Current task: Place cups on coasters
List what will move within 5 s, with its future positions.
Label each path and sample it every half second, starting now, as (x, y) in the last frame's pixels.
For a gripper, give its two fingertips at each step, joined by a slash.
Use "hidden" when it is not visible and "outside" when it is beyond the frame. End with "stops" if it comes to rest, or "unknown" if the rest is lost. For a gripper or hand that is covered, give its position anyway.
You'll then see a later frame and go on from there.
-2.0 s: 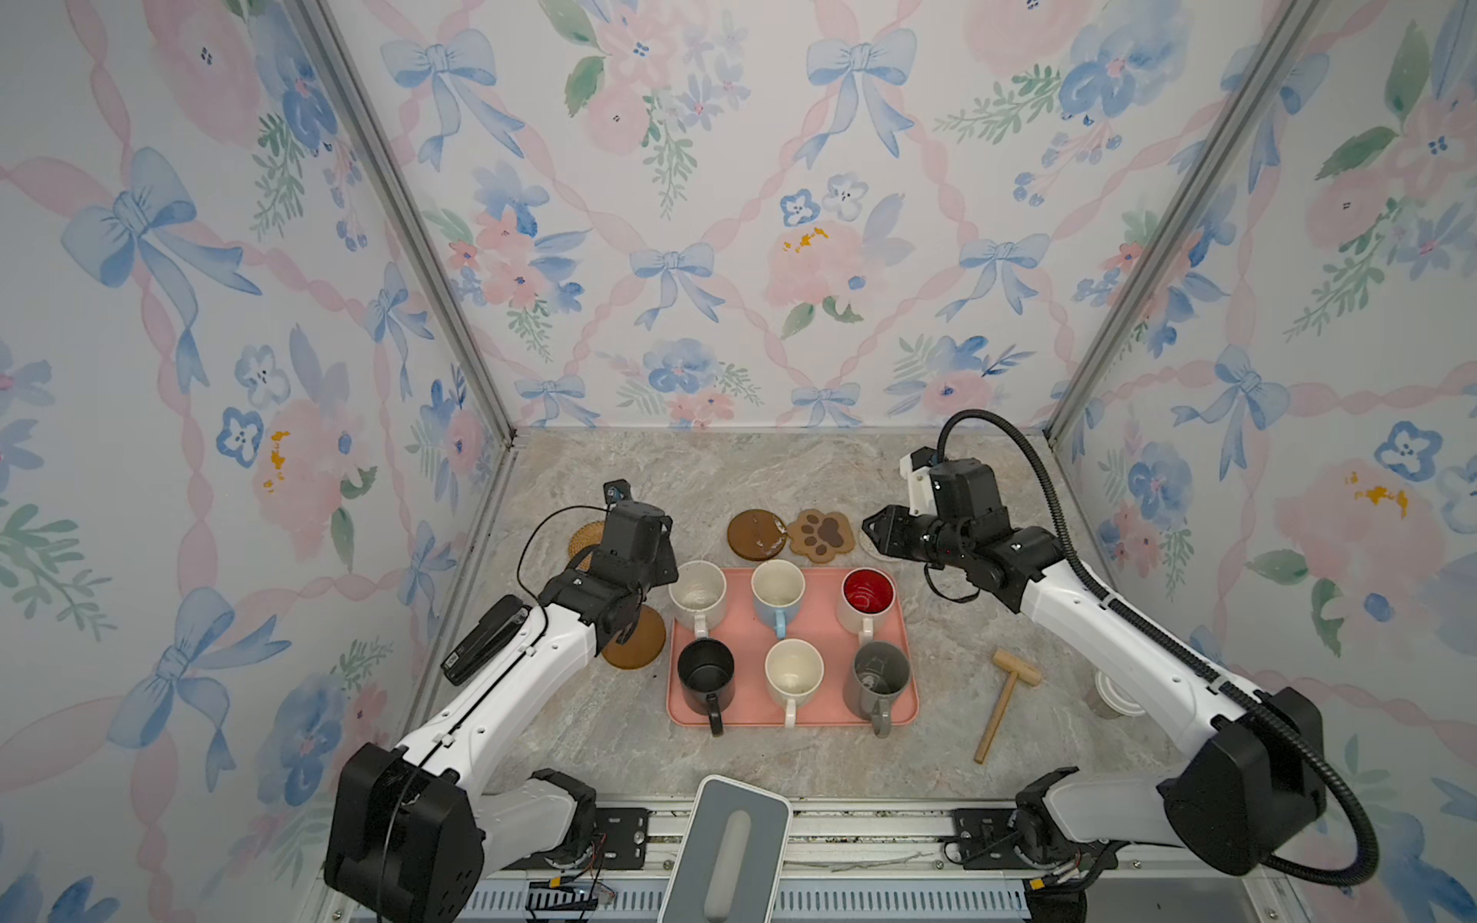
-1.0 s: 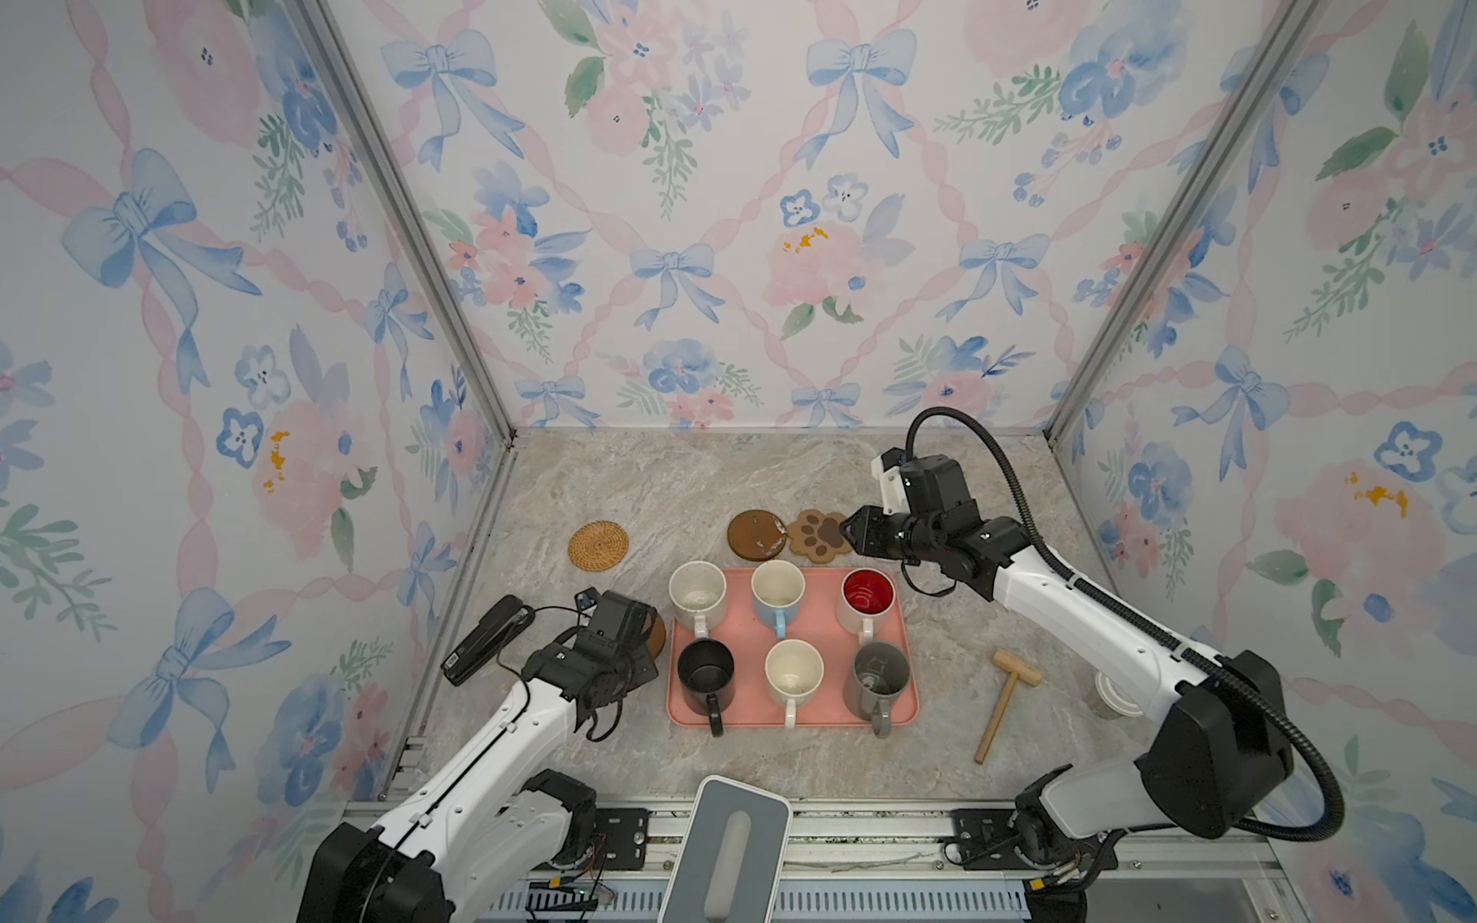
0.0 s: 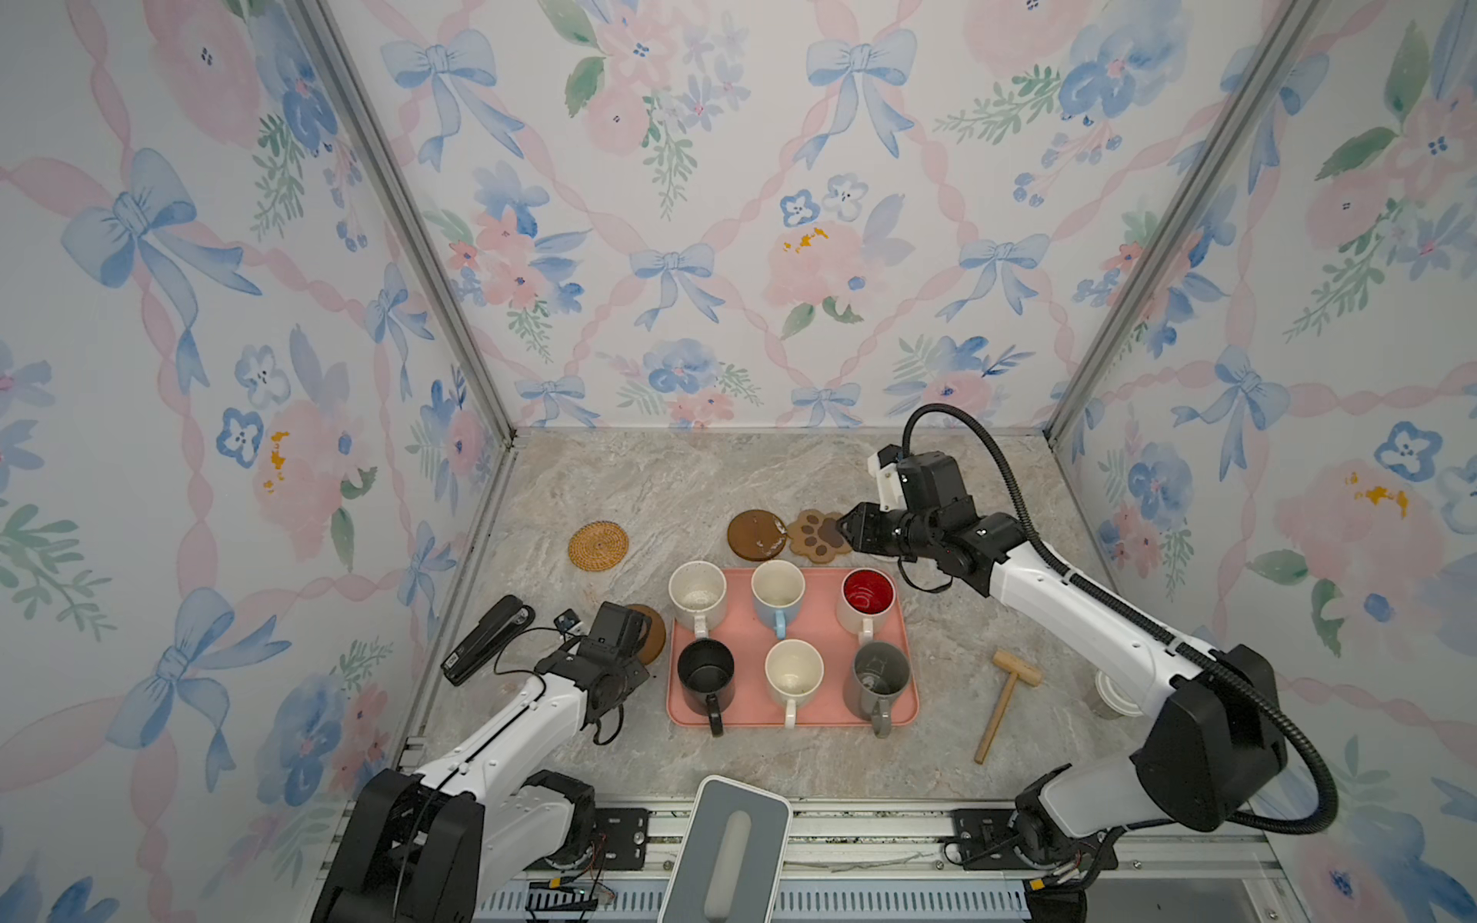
brown wooden round coaster: (635, 635) (640, 619) (645, 598) (652, 571) (661, 547) (665, 540) (665, 540) (665, 540) (668, 540) (676, 541) (691, 543)
robot's left gripper: (616, 682)/(617, 681) (623, 662)/(624, 661) (629, 638)/(630, 637) (636, 607)/(637, 606) (646, 577)/(647, 577) (658, 548)/(660, 547) (625, 520)/(626, 520) (622, 534)/(623, 533) (629, 539)/(630, 538) (643, 539)/(644, 538) (660, 536)/(661, 535)

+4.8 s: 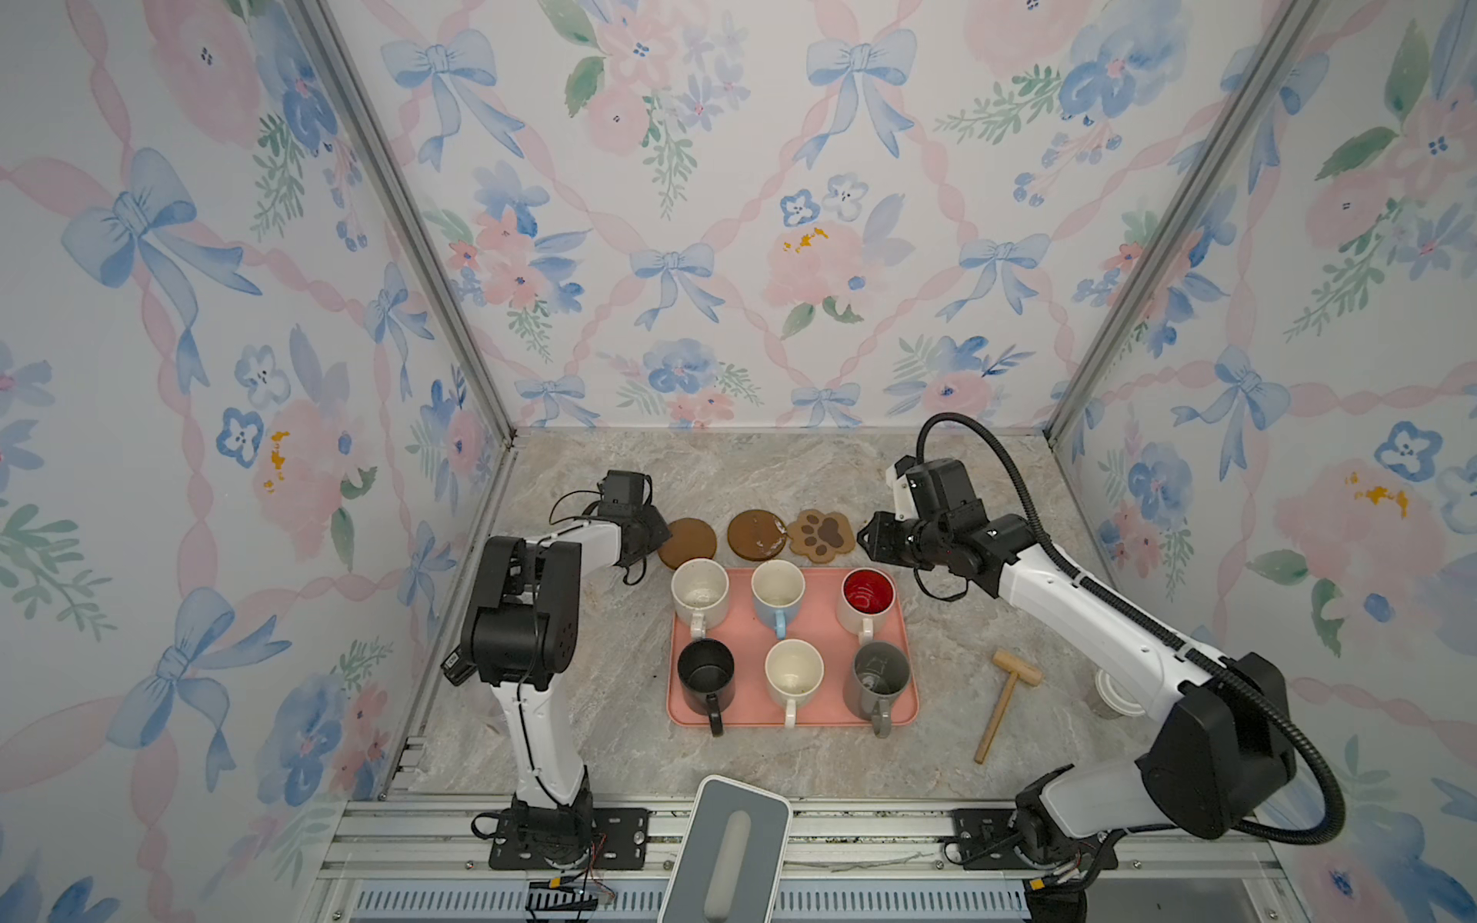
robot's left gripper: (654, 538)/(655, 537) (666, 533)/(667, 533) (670, 529)/(671, 528) (650, 534)/(651, 533) (655, 566)/(656, 565) (669, 568)/(670, 568) (673, 556)/(674, 555) (670, 547)/(671, 547) (638, 520)/(639, 519) (640, 536)/(641, 535) (643, 537)/(644, 536)

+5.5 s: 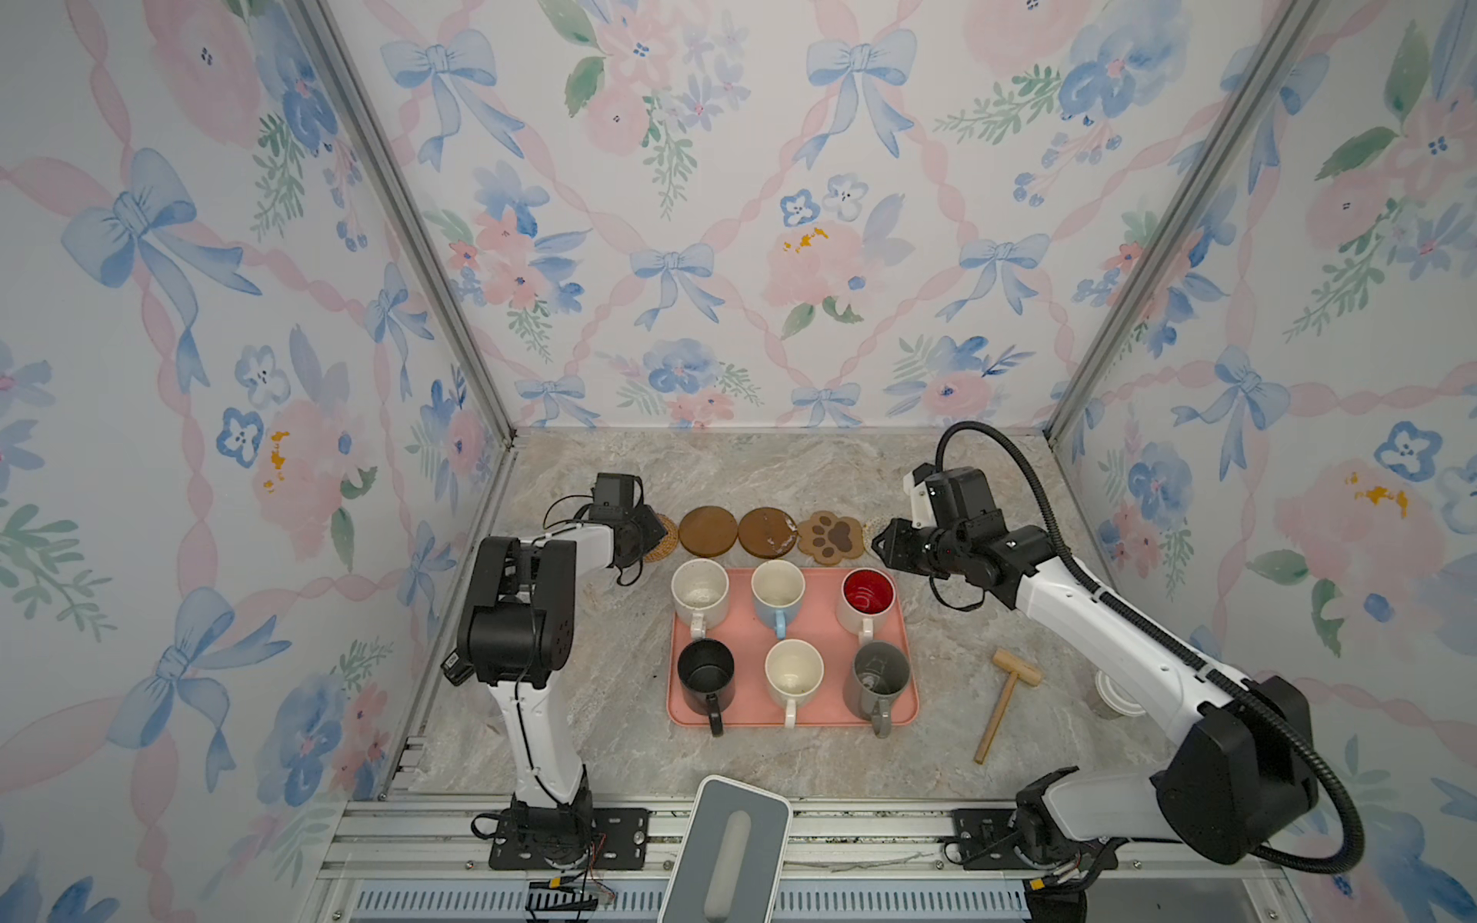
robot's left gripper: (655, 537)/(656, 536) (652, 534)/(653, 534) (645, 494)/(646, 493) (693, 473)/(695, 472) (704, 529)/(729, 531) (696, 545)/(732, 550) (682, 518)/(727, 522) (683, 542)/(725, 544) stops
robot's right gripper: (873, 544)/(883, 546) (873, 546)/(883, 549) (885, 547)/(900, 550) (903, 577)/(928, 576) (907, 640)/(937, 632) (898, 699)/(940, 685) (896, 717)/(947, 709) (873, 716)/(923, 710) (872, 709)/(908, 707) (870, 713)/(895, 710) (870, 712)/(890, 710)

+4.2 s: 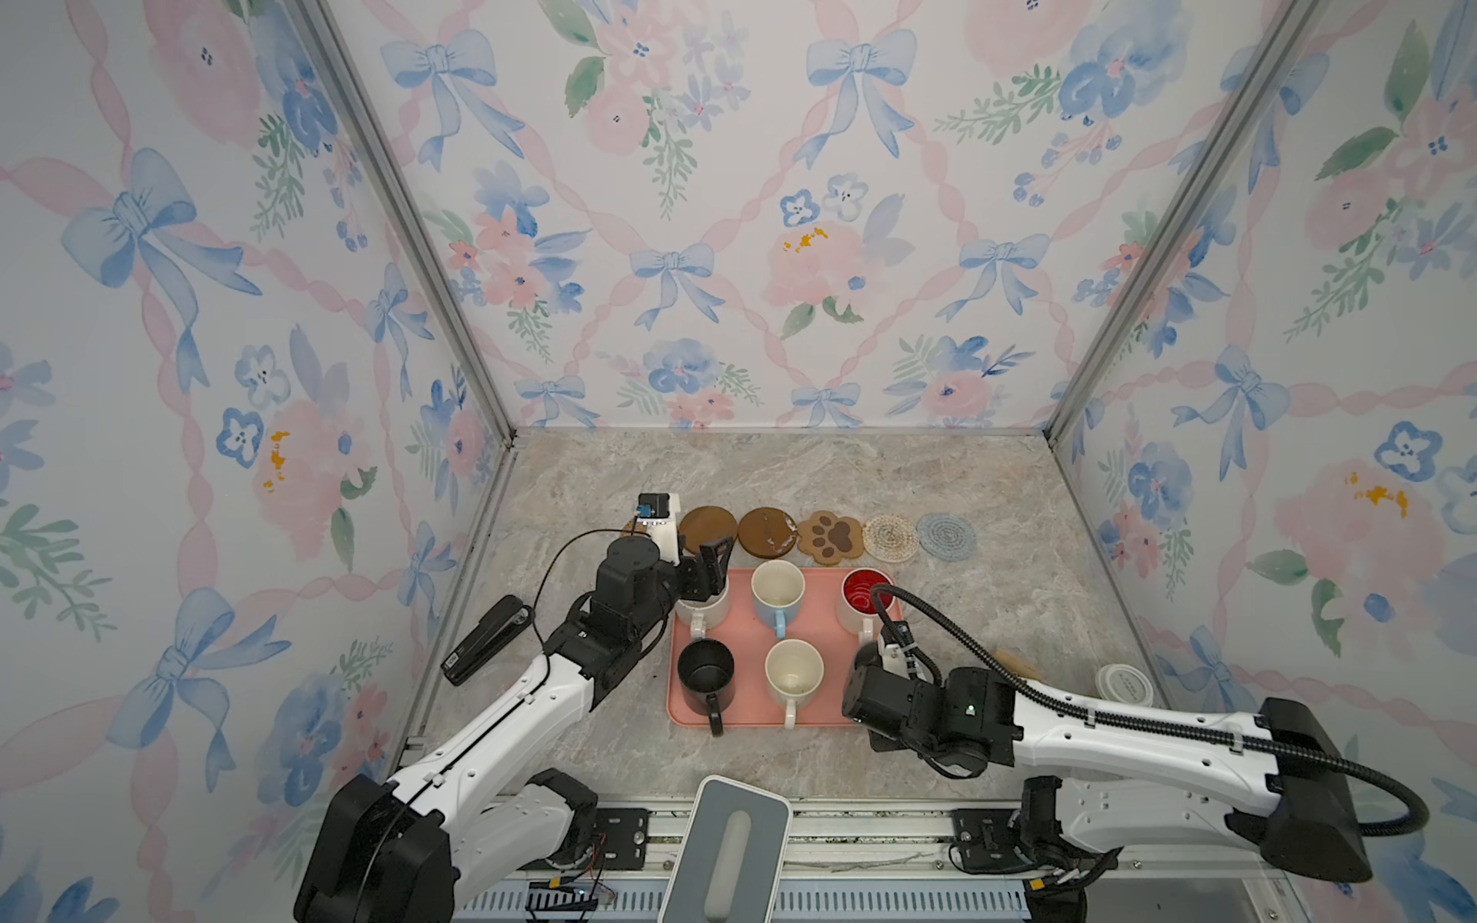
gray mug: (877, 681) (873, 680) (869, 679) (869, 678) (874, 678) (891, 674) (917, 663) (954, 628) (974, 585) (976, 542) (972, 519)
robot's right gripper: (871, 711)/(902, 709) (869, 712)/(891, 710) (869, 711)/(886, 710) (875, 711)/(881, 711) (894, 717)/(901, 716) (894, 710)/(901, 710) (917, 701)/(925, 701) (952, 666)/(960, 666) (970, 618)/(977, 619) (969, 566)/(976, 567) (970, 540)/(977, 541)

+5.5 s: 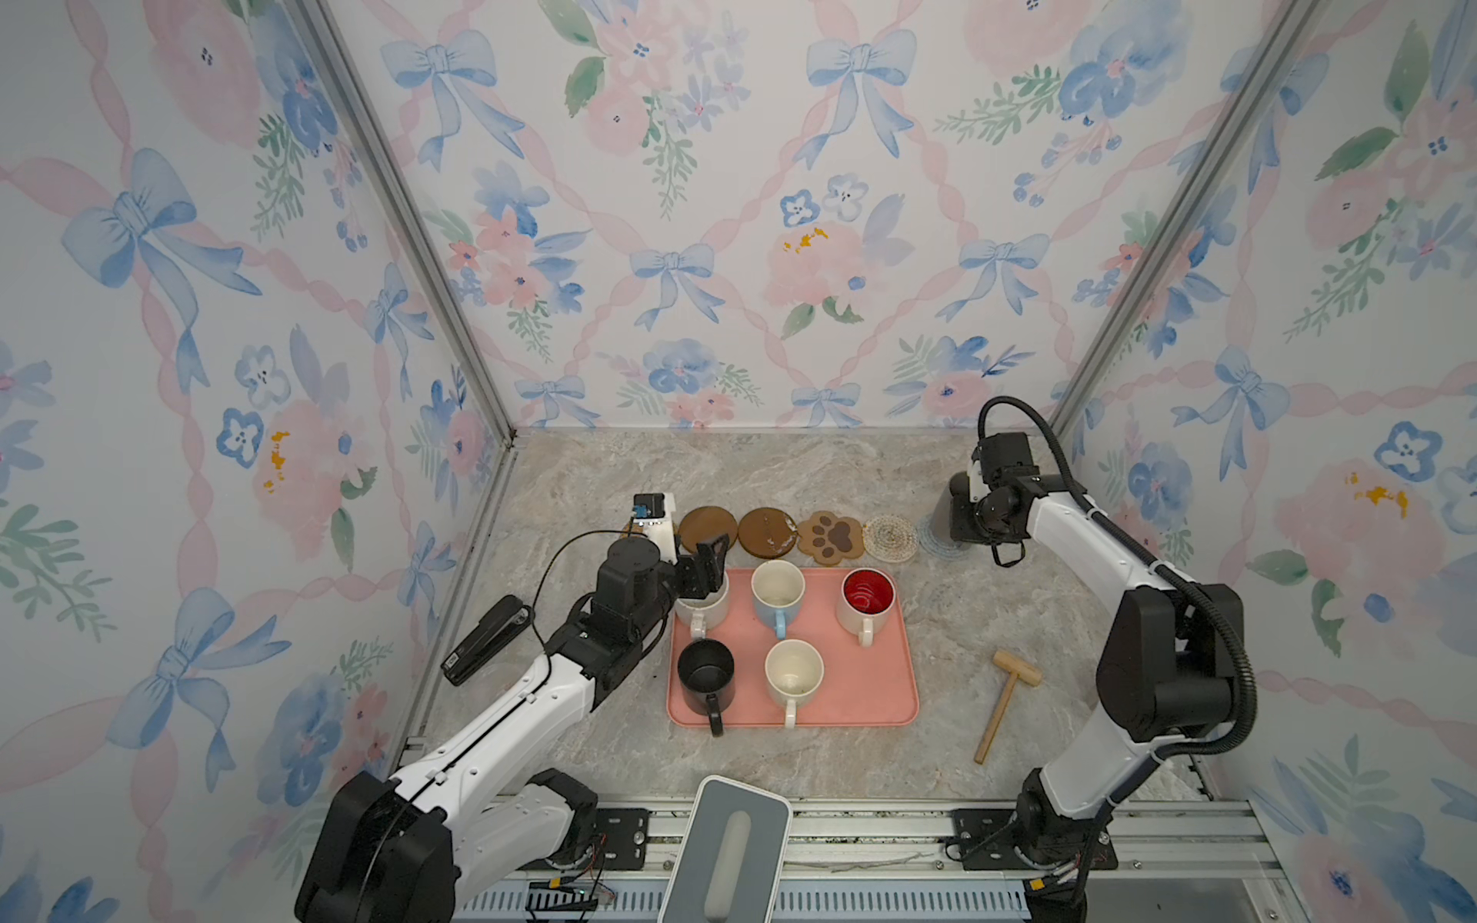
robot's left gripper: (683, 539)/(725, 539) (682, 538)/(724, 539) (681, 538)/(723, 538) (681, 539)/(723, 539) (681, 539)/(723, 539) (680, 539)/(723, 539) (679, 539)/(722, 539) (679, 540)/(722, 540) (677, 540)/(720, 540) (678, 547)/(720, 548) (679, 574)/(719, 577)
robot's right gripper: (962, 528)/(968, 529) (963, 536)/(970, 537) (964, 536)/(970, 537) (963, 534)/(969, 535) (961, 535)/(967, 536) (957, 536)/(963, 536) (957, 536)/(963, 536) (950, 534)/(966, 534) (948, 525)/(974, 527) (955, 506)/(990, 508) (877, 512)/(912, 512)

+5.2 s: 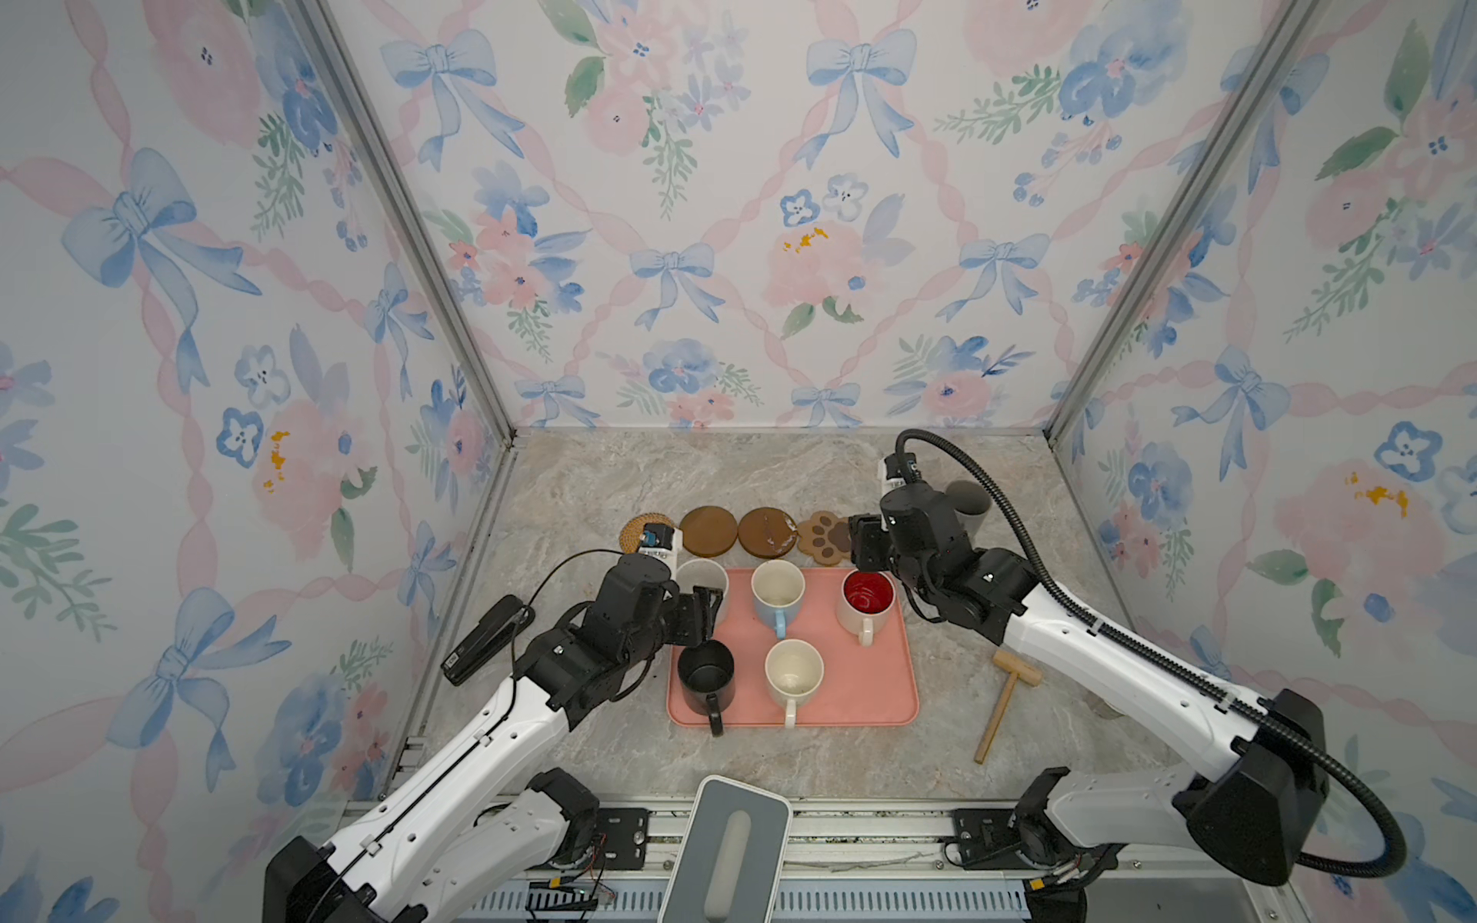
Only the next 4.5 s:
robot's left gripper: (678, 593)/(719, 596) (666, 619)/(706, 618) (653, 624)/(694, 620) (649, 627)/(689, 621) (655, 632)/(695, 627) (662, 639)/(702, 635) (661, 635)/(701, 632) (670, 630)/(703, 627) (680, 627)/(705, 624) (692, 625)/(701, 624)

